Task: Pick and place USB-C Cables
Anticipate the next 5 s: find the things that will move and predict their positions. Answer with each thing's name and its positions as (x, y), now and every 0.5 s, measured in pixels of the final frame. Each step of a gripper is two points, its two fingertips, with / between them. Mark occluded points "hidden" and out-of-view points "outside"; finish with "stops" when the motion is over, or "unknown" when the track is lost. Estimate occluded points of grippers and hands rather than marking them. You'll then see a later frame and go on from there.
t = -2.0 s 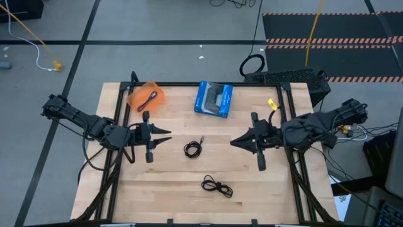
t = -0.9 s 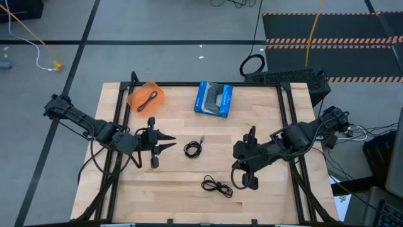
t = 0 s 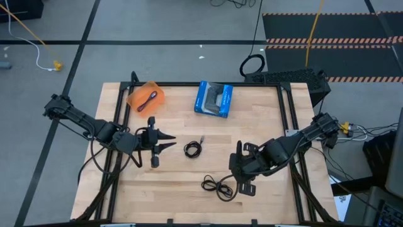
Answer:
black bundled USB-C cable: (217, 187) (217, 187) (217, 187) (217, 187) (217, 187) (217, 186) (217, 187) (217, 187) (217, 182) (219, 167) (224, 149)
robot's right gripper: (240, 173)/(240, 173) (237, 175)/(237, 175) (228, 187)/(228, 185) (224, 194)/(224, 189) (222, 198)/(223, 191) (222, 196)/(223, 189) (222, 192)/(223, 190) (223, 192)/(223, 190) (223, 187)/(223, 186) (228, 170)/(228, 169) (232, 154)/(232, 153)

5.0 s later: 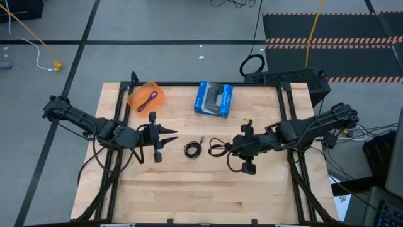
black bundled USB-C cable: (224, 149) (230, 143) (231, 135) (229, 131) (226, 129) stops
robot's left gripper: (178, 132)/(179, 137) (178, 132)/(179, 137) (178, 132)/(179, 137) (180, 130)/(181, 134) (194, 136)/(194, 141) (202, 138)/(202, 143) (211, 136)/(211, 141) (214, 131)/(214, 136) (219, 125)/(219, 138) (232, 124)/(233, 139) (233, 128)/(233, 133)
robot's right gripper: (232, 154)/(232, 153) (238, 149)/(238, 148) (231, 141)/(231, 139) (226, 133)/(226, 132) (221, 134)/(221, 133) stops

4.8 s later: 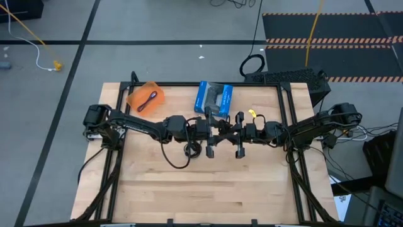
black bundled USB-C cable: (224, 127) (224, 128) (224, 129) (219, 128) (209, 125) (184, 121) (167, 119) (158, 117) (150, 108) (148, 100) (142, 98)
robot's left gripper: (233, 126)/(233, 134) (233, 130)/(233, 131) (233, 132)/(233, 133) (229, 130)/(229, 130) (218, 127)/(218, 128) (196, 123)/(196, 123) (170, 115)/(170, 116) (165, 114)/(165, 115) (160, 104)/(160, 104) (155, 94)/(156, 95) (151, 104)/(151, 104)

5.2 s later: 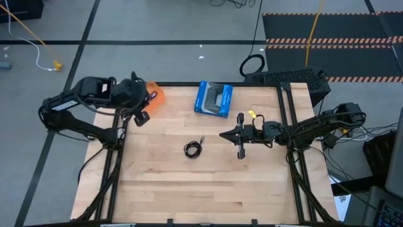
black bundled USB-C cable: (139, 98) (131, 99) (128, 94) (129, 88) (134, 94) (138, 99) (141, 101) stops
robot's left gripper: (148, 103)/(149, 104) (143, 94)/(144, 95) (142, 81)/(142, 81) (139, 74)/(140, 75) (145, 86)/(145, 86) (149, 89)/(150, 89) (151, 91)/(151, 91) (153, 94)/(153, 94) (152, 93)/(153, 94) stops

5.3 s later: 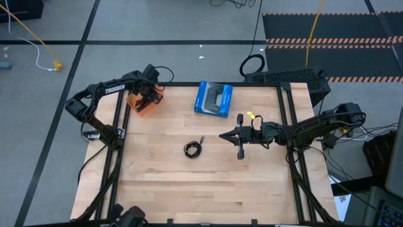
robot's left gripper: (149, 92)/(152, 94) (144, 90)/(148, 93) (138, 96)/(142, 99) (135, 101)/(139, 105) (142, 111)/(145, 115) (144, 128)/(145, 134) (146, 137)/(146, 140) (146, 133)/(146, 133) (147, 123)/(147, 123) (147, 120)/(147, 120) (150, 118)/(150, 118)
robot's right gripper: (219, 136)/(219, 136) (219, 136)/(219, 136) (219, 136)/(219, 136) (219, 136)/(219, 136) (219, 136)/(219, 136) (219, 136)/(219, 136) (219, 136)/(219, 136) (219, 136)/(219, 136) (220, 134)/(220, 134) (231, 126)/(231, 126) (241, 118)/(241, 118)

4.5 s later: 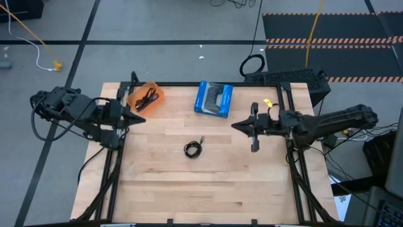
robot's left gripper: (147, 120)/(147, 120) (150, 118)/(150, 118) (169, 114)/(169, 114) (179, 122)/(179, 122) (184, 133)/(184, 133) (190, 144)/(190, 145) (189, 150)/(188, 153) (194, 153)/(192, 160) stops
robot's right gripper: (231, 126)/(231, 126) (241, 118)/(241, 118) (237, 121)/(237, 121) stops

